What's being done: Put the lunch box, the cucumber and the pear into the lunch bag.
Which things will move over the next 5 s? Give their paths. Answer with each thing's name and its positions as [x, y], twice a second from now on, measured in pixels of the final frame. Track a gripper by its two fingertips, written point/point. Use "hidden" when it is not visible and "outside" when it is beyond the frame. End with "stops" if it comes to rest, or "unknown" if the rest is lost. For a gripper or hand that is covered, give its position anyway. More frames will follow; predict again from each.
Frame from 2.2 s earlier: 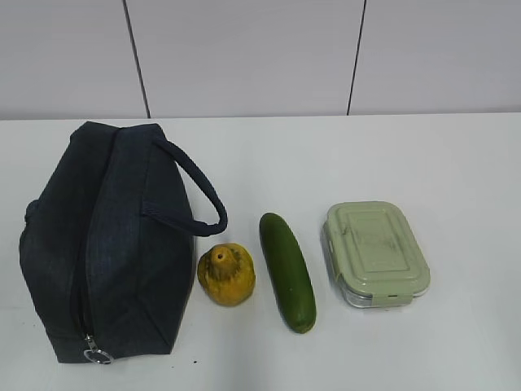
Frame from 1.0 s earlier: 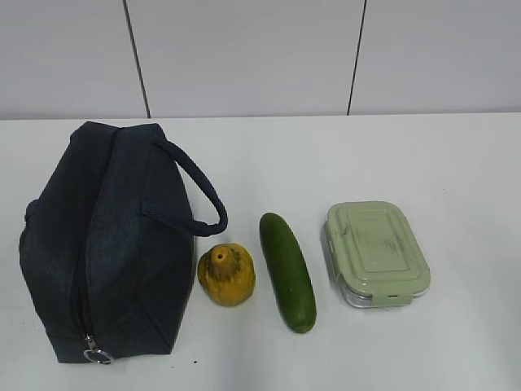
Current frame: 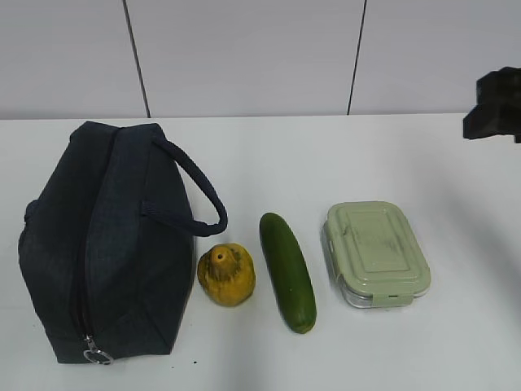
robot's right gripper: [467, 130]/[512, 133] [365, 154]/[391, 161] [426, 153]/[446, 162] [425, 198]/[440, 205] [443, 202]/[454, 216] [441, 223]/[449, 233] [428, 231]/[447, 248] [409, 229]/[431, 250] [386, 238]/[406, 255] [383, 248]/[403, 263] [384, 246]/[397, 258]

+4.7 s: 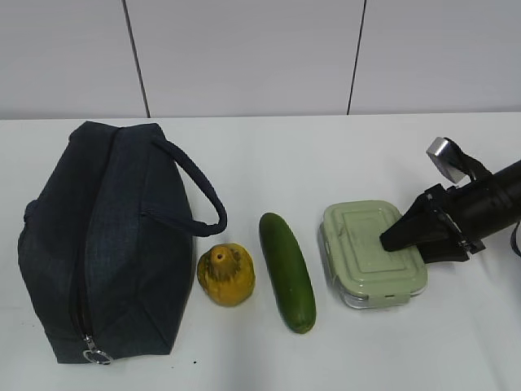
dark blue lunch bag: [110, 242] [110, 242] [110, 242] [110, 242] [110, 242] [111, 242] [119, 239] [128, 235] [138, 232] [141, 230] [144, 228]
green-lidded lunch box: [374, 254] [371, 255] [369, 255] [368, 255] [367, 254] [366, 252] [365, 225] [363, 195] [361, 165] [296, 130] [191, 77]
robot's left gripper: outside outside outside outside outside [36, 249]/[58, 243] [73, 227]/[74, 227] [103, 228]/[104, 228] [107, 225]/[108, 225] [110, 221]/[110, 221] [113, 218]/[113, 218]
robot's right gripper: [384, 247]/[400, 261] [383, 246]/[396, 258] [383, 246]/[396, 258] [383, 245]/[396, 256] [382, 243]/[394, 254] [381, 241]/[394, 253] [378, 235]/[391, 248] [379, 214]/[392, 227] [377, 167]/[389, 183] [318, 129]/[329, 147] [211, 57]/[225, 79]

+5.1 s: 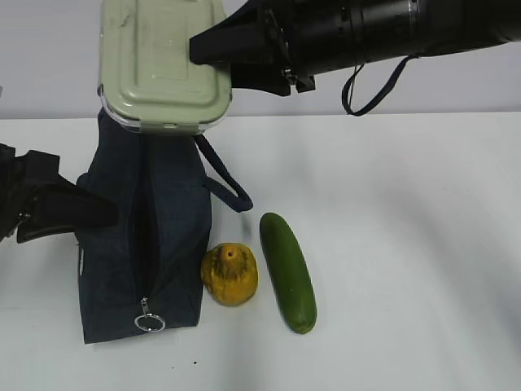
green-lidded lunch box: [164, 64] [149, 93] [183, 172] [196, 189] [182, 199] [168, 213] [164, 225] stops
green cucumber: [287, 272] [287, 272] [287, 272] [287, 272] [287, 272] [288, 272] [288, 273] [288, 273] [288, 273] [288, 273] [299, 269]
robot's left gripper: [115, 216]/[115, 216] [118, 209]/[118, 209] [118, 208]/[118, 208] [122, 203]/[122, 203] stops
robot's right gripper: [195, 50]/[212, 71] [176, 88]/[192, 110] [199, 163]/[219, 174] [211, 184]/[232, 190] [181, 192]/[205, 195] [165, 201]/[191, 204] [155, 178]/[187, 180] [255, 161]/[283, 151] [292, 210]/[318, 200] [276, 261]/[315, 247] [275, 283]/[311, 268]

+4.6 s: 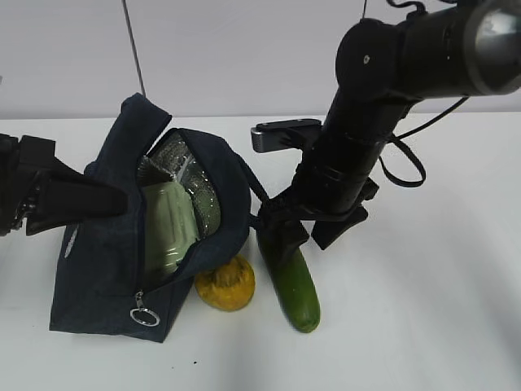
green cucumber: [288, 273] [301, 268] [314, 263] [324, 237] [329, 184] [241, 150] [182, 141] hidden hidden hidden hidden
robot's right gripper: [273, 260]/[311, 246] [278, 286]/[314, 270] [311, 286]/[338, 269] [322, 285]/[343, 270] [338, 215]/[362, 200] [209, 166]/[235, 164] [163, 190]/[188, 195] [137, 192]/[171, 203] [140, 172]/[173, 181] [207, 155]/[226, 149] [246, 194]/[261, 188]

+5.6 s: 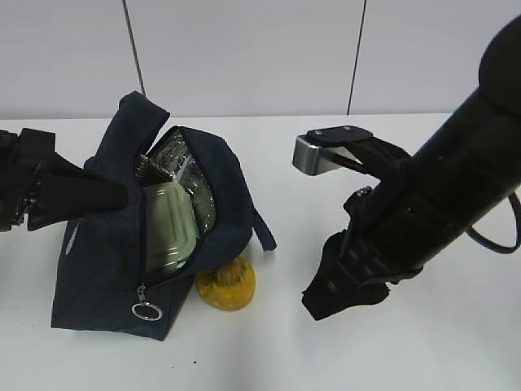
yellow pear: [225, 279] [225, 279] [225, 279] [225, 279] [225, 279] [225, 279] [225, 279] [226, 289] [227, 302] [228, 283] [217, 241]
robot's right gripper: [309, 310]/[321, 298] [276, 298]/[289, 288] [264, 307]/[284, 287] [244, 298]/[261, 271] [224, 280]/[245, 248] [219, 277]/[241, 247] [216, 272]/[235, 248] [221, 269]/[231, 255] [228, 294]/[237, 280] [242, 293]/[249, 276] [226, 223]/[234, 204]

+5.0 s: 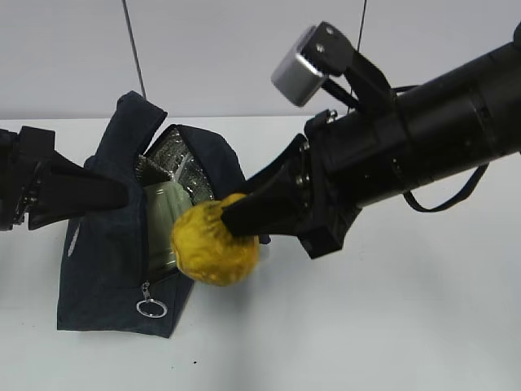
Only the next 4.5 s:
dark blue lunch bag: [147, 218] [148, 219] [149, 220] [150, 221] [150, 221] [150, 221] [154, 220] [183, 212] [247, 210] [275, 207]
green-lidded lunch box: [164, 226] [164, 227] [164, 228] [164, 229] [164, 229] [165, 229] [168, 228] [188, 223] [250, 219] [281, 218]
yellow pear: [217, 241] [215, 229] [214, 217] [212, 208] [212, 208] [214, 210] [213, 209] [231, 193] [253, 188] [258, 184]
robot's left gripper: [125, 196]/[125, 196] [125, 196]/[125, 196] [125, 196]/[125, 196] [125, 195]/[125, 195] [125, 195]/[125, 195] [125, 196]/[125, 196] [125, 196]/[125, 196] [133, 187]/[133, 187] [208, 190]/[208, 190] [215, 186]/[215, 186]
robot's right gripper: [226, 223]/[234, 204] [180, 124]/[195, 116] [163, 155]/[187, 142] [191, 116]/[222, 107] [234, 187]/[267, 183] [247, 218]/[281, 215] [251, 219]/[258, 219] [268, 192]/[269, 192] [332, 129]/[333, 129] [340, 140]/[340, 139]

